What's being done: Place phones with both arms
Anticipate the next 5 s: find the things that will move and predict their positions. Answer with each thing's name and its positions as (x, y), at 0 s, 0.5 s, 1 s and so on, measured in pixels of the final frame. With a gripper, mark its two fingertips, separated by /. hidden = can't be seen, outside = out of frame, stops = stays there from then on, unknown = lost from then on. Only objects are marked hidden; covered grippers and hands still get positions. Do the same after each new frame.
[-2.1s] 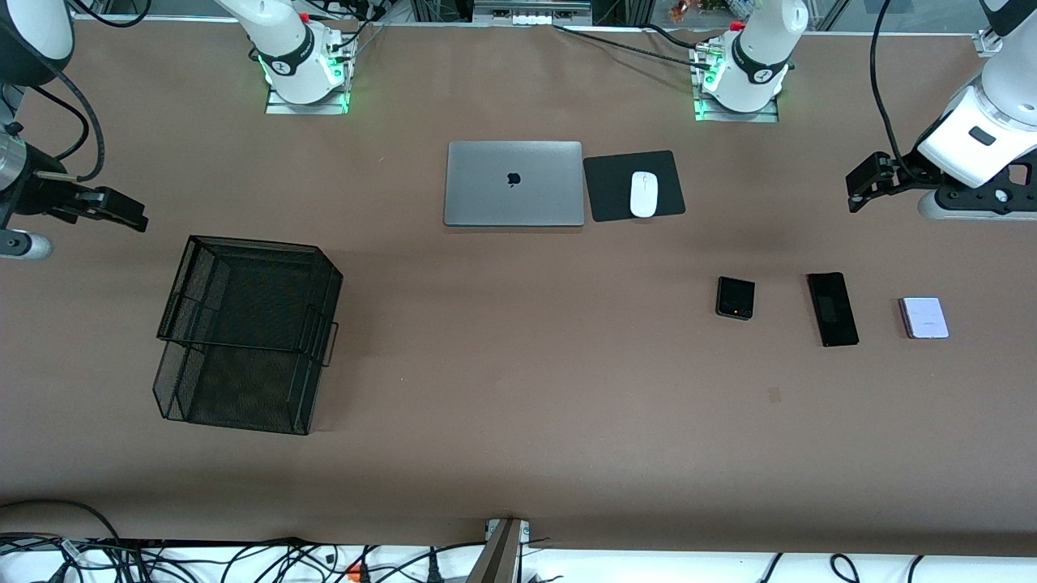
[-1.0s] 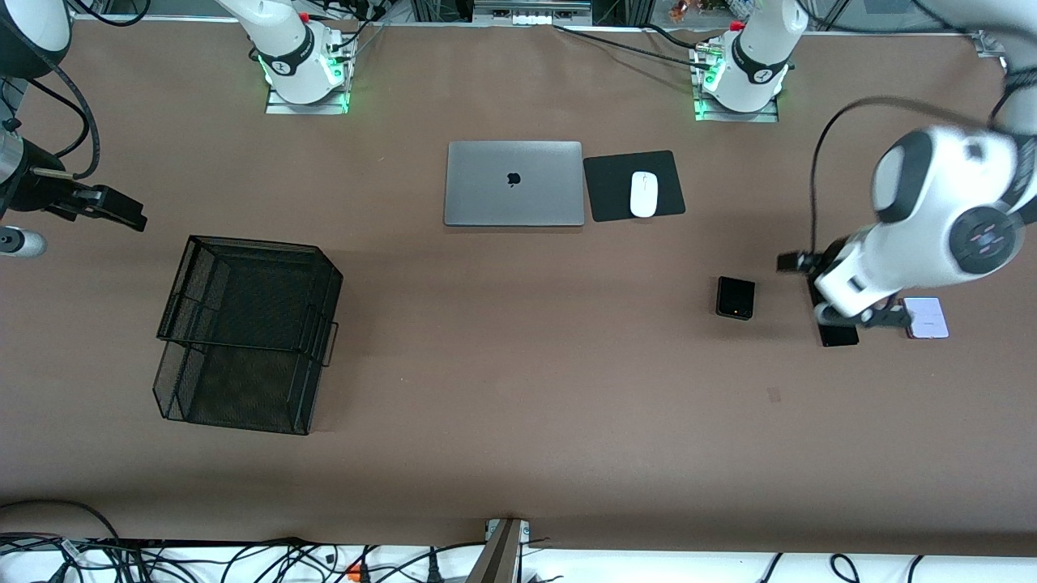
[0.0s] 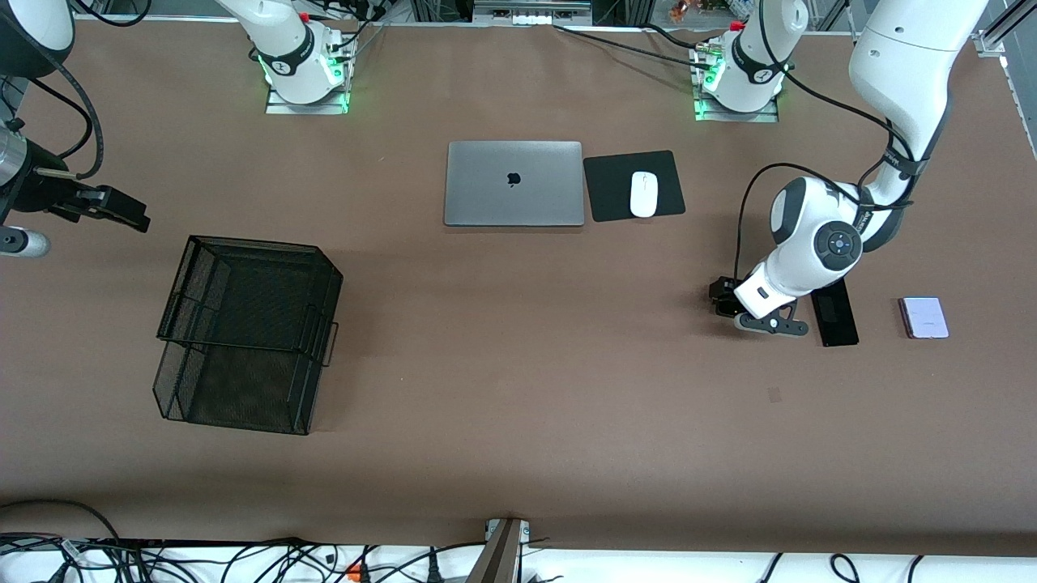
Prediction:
small black folded phone: (736, 298) (736, 298) (674, 293) (568, 292) (515, 295) stops
robot's left gripper: (715, 300)/(755, 306) (715, 300)/(748, 305) (672, 296)/(709, 307) (537, 295)/(571, 302) (503, 290)/(544, 298) (637, 291)/(689, 292) (794, 280)/(857, 283) (813, 260)/(878, 262) (814, 249)/(878, 250) (826, 249)/(890, 248) (811, 255)/(872, 259)
robot's right gripper: (82, 217)/(143, 227) (82, 217)/(144, 227) (82, 217)/(144, 227) (81, 218)/(143, 228) (85, 223)/(147, 232) (152, 246)/(213, 251) (380, 249)/(430, 264) (502, 248)/(546, 260) (497, 276)/(538, 282) (495, 285)/(535, 290) (500, 289)/(534, 293)

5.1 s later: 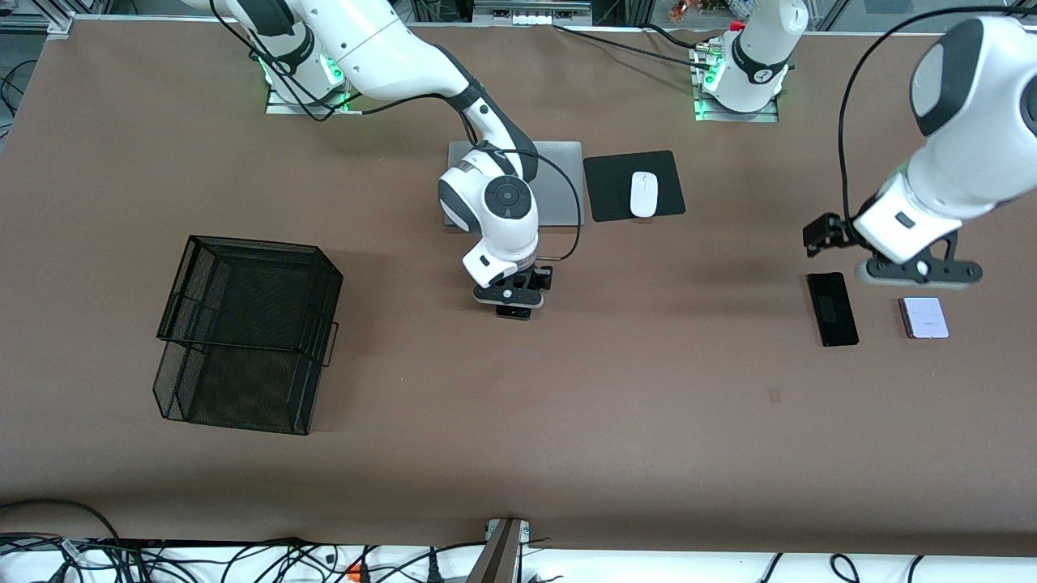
small black folded phone: (515, 298) (428, 296) (218, 296) stops
long black smartphone: (833, 309) (833, 309) (833, 309) (833, 309) (833, 309) (830, 309) (808, 305) (678, 295) (614, 290) (556, 285) (556, 285)
robot's left gripper: (811, 249)/(871, 253) (829, 233)/(889, 235) (848, 294)/(898, 295) (831, 326)/(873, 326) (818, 318)/(858, 319) (818, 318)/(850, 318) (798, 312)/(831, 318) (651, 300)/(687, 307) (541, 289)/(575, 292) (622, 302)/(667, 298) (824, 311)/(873, 303)
robot's right gripper: (499, 289)/(532, 294) (411, 279)/(453, 285) (225, 288)/(272, 289) (191, 289)/(231, 288) (179, 286)/(226, 286) (161, 289)/(213, 292) (182, 277)/(236, 286) (179, 275)/(233, 288) (177, 273)/(232, 286) (200, 274)/(253, 285) (413, 282)/(462, 284)

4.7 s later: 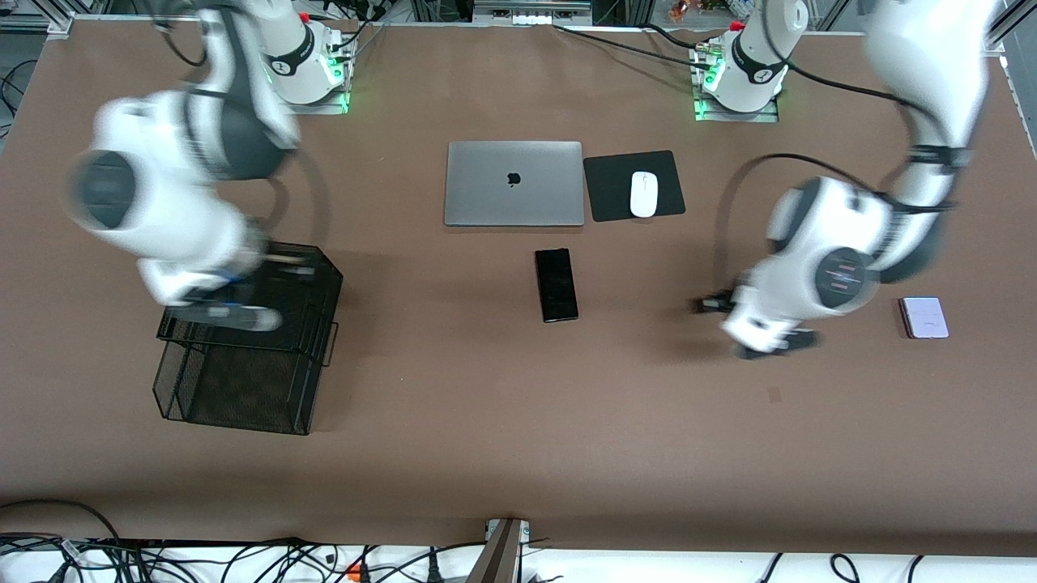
long black smartphone: (556, 285) (556, 285) (556, 285) (556, 285) (556, 285) (555, 285) (479, 300) (373, 310) (261, 290) (271, 291) (271, 291)
lavender folded phone: (924, 317) hidden (924, 317) (924, 317) (922, 317) (900, 319) (780, 315) (651, 310) (551, 292) stops
robot's left gripper: (702, 305)/(749, 296) (867, 318)/(917, 313) (909, 324)/(954, 325) (900, 320)/(943, 321) (900, 321)/(936, 325) (873, 318)/(913, 325) (783, 314)/(823, 318) (631, 312)/(663, 313) (530, 290)/(567, 290) (574, 305)/(617, 305) (751, 305)/(807, 312)
robot's right gripper: (270, 280)/(322, 288) (470, 281)/(517, 278) (536, 279)/(578, 276) (539, 278)/(580, 274) (531, 286)/(572, 283) (540, 284)/(573, 281) (517, 289)/(552, 288) (349, 298)/(391, 305) (240, 279)/(279, 284) (246, 278)/(291, 284) (231, 282)/(283, 286)

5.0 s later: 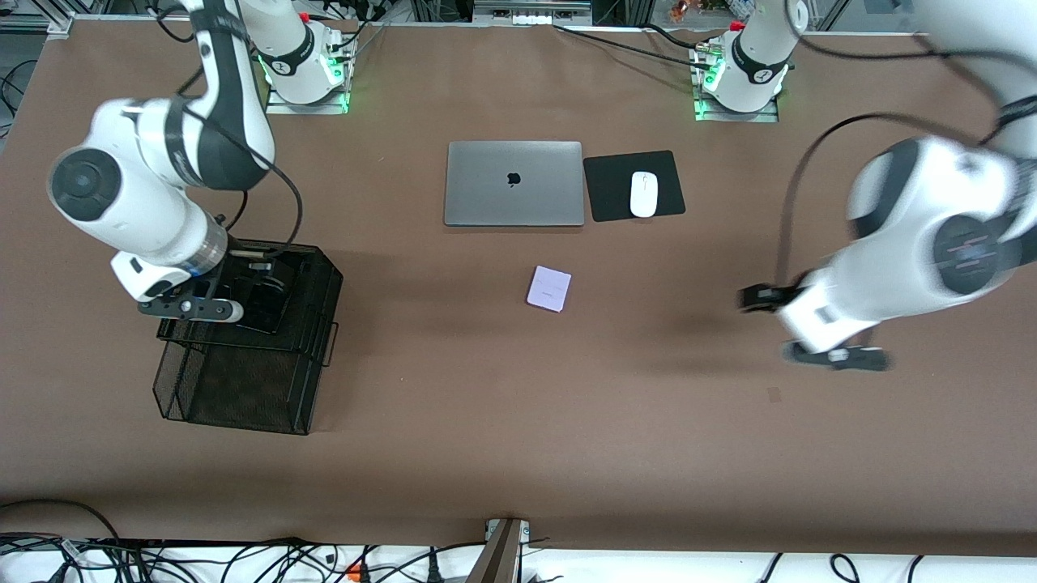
lavender folded phone: (549, 288) (549, 288) (549, 288) (549, 288) (549, 288) (549, 288) (549, 288) (547, 288) (526, 293) (406, 326) (252, 371)
robot's left gripper: (748, 305)/(804, 312) (857, 262)/(926, 269) (896, 217)/(967, 219) (884, 219)/(955, 221) stops
robot's right gripper: (231, 282)/(283, 286) (344, 260)/(395, 274) (503, 249)/(545, 269) (527, 259)/(564, 278) (529, 268)/(565, 285) (531, 275)/(568, 290) (528, 281)/(565, 294) (528, 282)/(564, 295) (520, 288)/(554, 300) (400, 305)/(444, 312) (196, 369)/(246, 363)

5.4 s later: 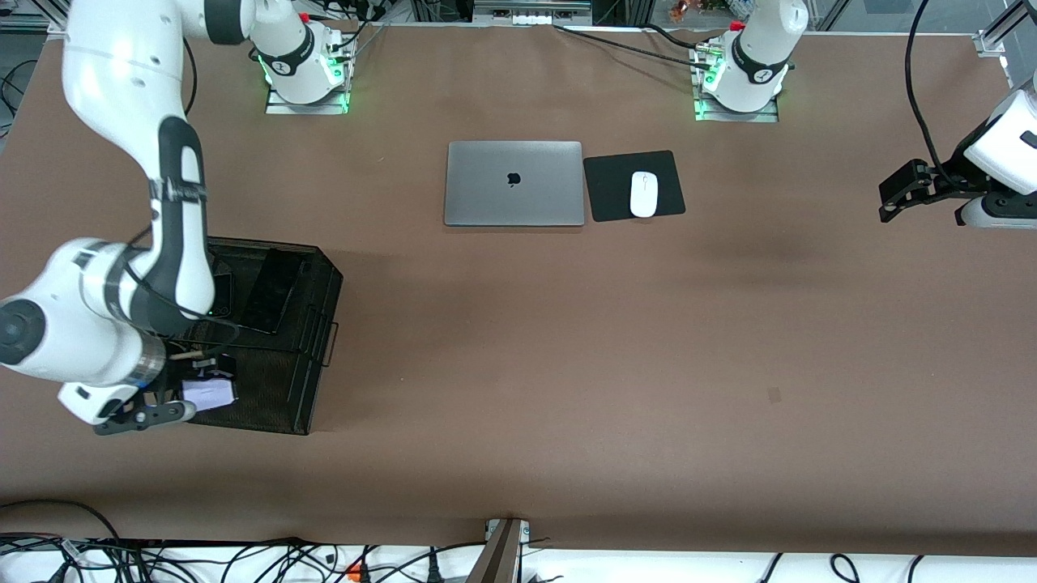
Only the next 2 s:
lavender folded phone: (207, 387) (227, 384) (243, 382) stops
robot's right gripper: (186, 384)/(229, 376) (218, 386)/(259, 379) (176, 374)/(224, 367) (142, 329)/(199, 322) (106, 248)/(167, 248)

